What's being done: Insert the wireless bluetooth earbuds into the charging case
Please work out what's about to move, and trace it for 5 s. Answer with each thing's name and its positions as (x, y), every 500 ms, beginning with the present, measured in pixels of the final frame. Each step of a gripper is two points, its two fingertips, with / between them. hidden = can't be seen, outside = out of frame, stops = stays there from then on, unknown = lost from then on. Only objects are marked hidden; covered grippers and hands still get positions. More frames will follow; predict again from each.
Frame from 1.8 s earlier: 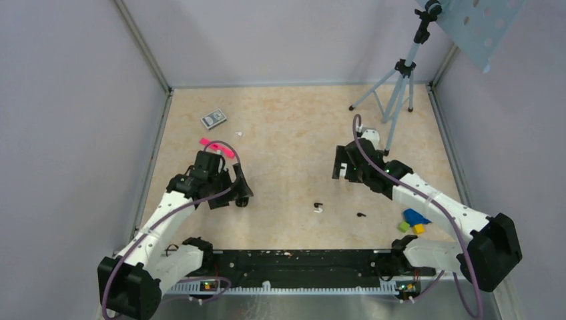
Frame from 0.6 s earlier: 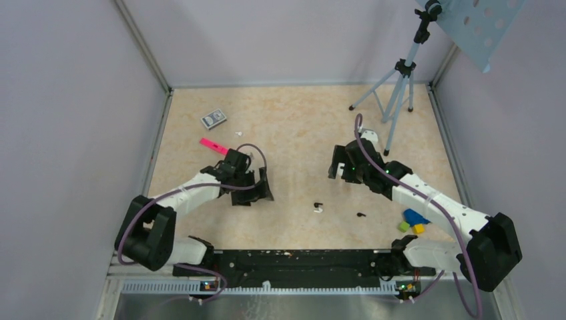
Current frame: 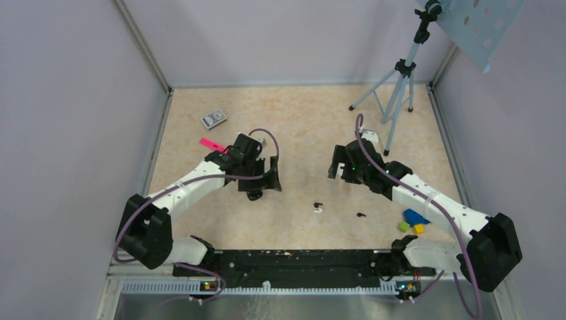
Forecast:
black charging case: (255, 194) (255, 194) (261, 196) (264, 197) (264, 196) (264, 196) (264, 196) (279, 192) (295, 179) (301, 174) (302, 174)
robot's left gripper: (258, 191)/(280, 189) (244, 191)/(267, 196) (255, 197)/(277, 201) (254, 193)/(278, 194) (245, 199)/(268, 192) (251, 199)/(273, 198) (256, 195)/(273, 197) (271, 195)/(283, 197) (296, 171)/(305, 174) (300, 173)/(308, 177) (301, 172)/(308, 177)
robot's right gripper: (330, 170)/(355, 174) (331, 171)/(356, 175) (338, 171)/(364, 173) (331, 171)/(356, 172) (300, 188)/(319, 176) (291, 191)/(311, 178) (312, 170)/(334, 165) (324, 167)/(346, 168) (325, 159)/(340, 169) (311, 158)/(320, 168) (301, 169)/(304, 172)

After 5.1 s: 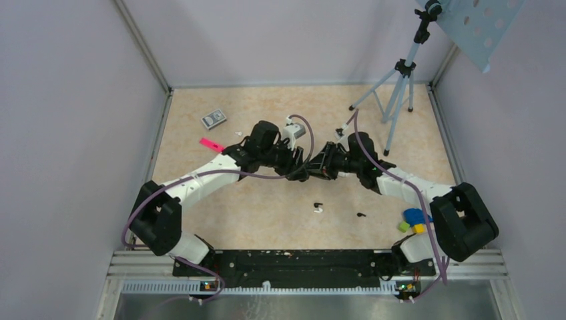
black charging case: (302, 174) (304, 171) (306, 165) (306, 163) (306, 161) (307, 162) (306, 158) (304, 152) stops
robot's left gripper: (301, 172)/(308, 177) (299, 172)/(313, 182) (283, 163)/(294, 170) (295, 169)/(298, 169) (302, 169)/(303, 168) (306, 168)/(306, 167) (305, 166)/(306, 166) (304, 159)/(305, 158) stops
robot's right gripper: (301, 169)/(303, 171) (303, 165)/(305, 167) (306, 159)/(307, 159) (306, 158)/(306, 158) (305, 156)/(305, 156) (305, 157)/(305, 157) (306, 155)/(311, 155) (306, 152)/(310, 152) (306, 148)/(308, 148) (303, 151)/(304, 151) (303, 152)/(303, 153)

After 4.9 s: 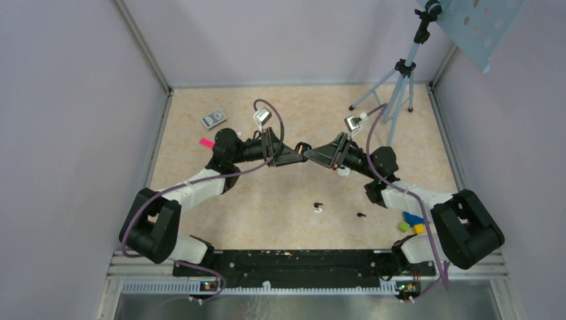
robot's left gripper: (303, 158)/(303, 156) (303, 158)/(303, 157) (303, 158)/(303, 156) (303, 157)/(304, 156) (283, 146)/(287, 141) (278, 149)/(284, 146) (287, 151)/(287, 147) (296, 156)/(296, 154) stops

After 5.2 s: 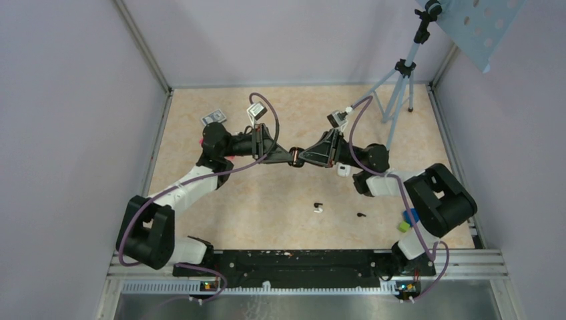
robot's left gripper: (294, 158)/(294, 157) (289, 153)/(289, 153) (287, 154)/(288, 152) (287, 154)/(288, 153) (287, 154)/(288, 153) (286, 155)/(287, 153) (284, 156)/(288, 151) (279, 155)/(285, 151) (281, 154)/(288, 153) (279, 155)/(287, 155) (269, 153)/(280, 153)

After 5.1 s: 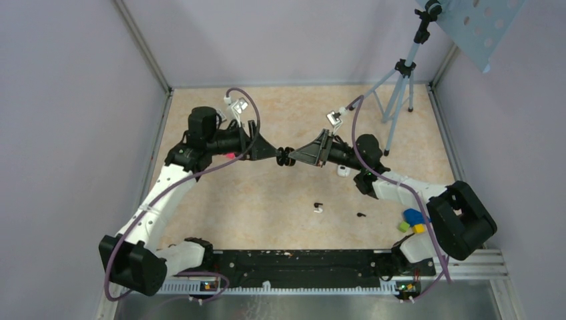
black charging case: (286, 156) (286, 156) (285, 157) (284, 157) (284, 156) (283, 156) (283, 155) (282, 155) (282, 154) (279, 155) (273, 166)
robot's left gripper: (269, 152)/(279, 152) (272, 159)/(279, 159) (275, 161)/(278, 160) (278, 152)/(278, 151) (278, 152)/(278, 151) (278, 153)/(279, 152) (279, 155)/(280, 154) (280, 153)/(280, 153) (280, 153)/(280, 153) (275, 153)/(276, 151) (271, 166)/(272, 165)
robot's right gripper: (289, 154)/(289, 154) (289, 153)/(289, 153) (289, 154)/(287, 154) (288, 154)/(286, 154) (287, 152)/(285, 154) (287, 152)/(285, 154) (287, 152)/(285, 154) (287, 151)/(285, 153) (287, 151)/(285, 153) (292, 146)/(293, 150) (327, 172)/(337, 175)

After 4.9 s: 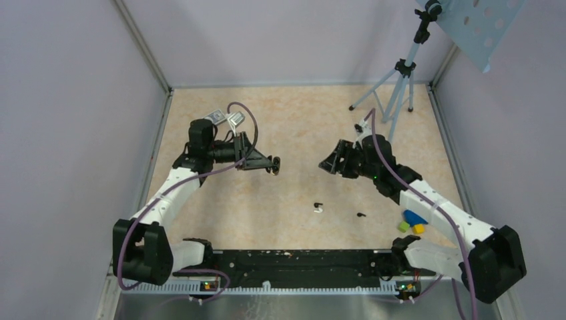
black charging case: (273, 165) (272, 170) (273, 167) (275, 167) (276, 168) (279, 170) (282, 172) (285, 173) stops
black earbud: (361, 215) (361, 215) (361, 215) hidden (358, 210) (359, 211) (358, 210) (352, 207) (340, 199) (329, 188) (322, 176)
robot's left gripper: (271, 164)/(272, 163) (270, 169)/(272, 167) (271, 166)/(272, 165) (272, 166)/(274, 164) (274, 167)/(275, 165) (277, 168)/(278, 167) (280, 171)/(282, 169) (283, 173)/(285, 171) stops
robot's right gripper: (320, 164)/(332, 166) (351, 197)/(359, 199) (358, 215)/(364, 217) (347, 208)/(351, 209) (347, 194)/(356, 196) (355, 205)/(363, 206) (354, 207)/(359, 208) (353, 206)/(355, 206) (340, 196)/(341, 196) (328, 182)/(329, 183) (323, 168)/(323, 168)

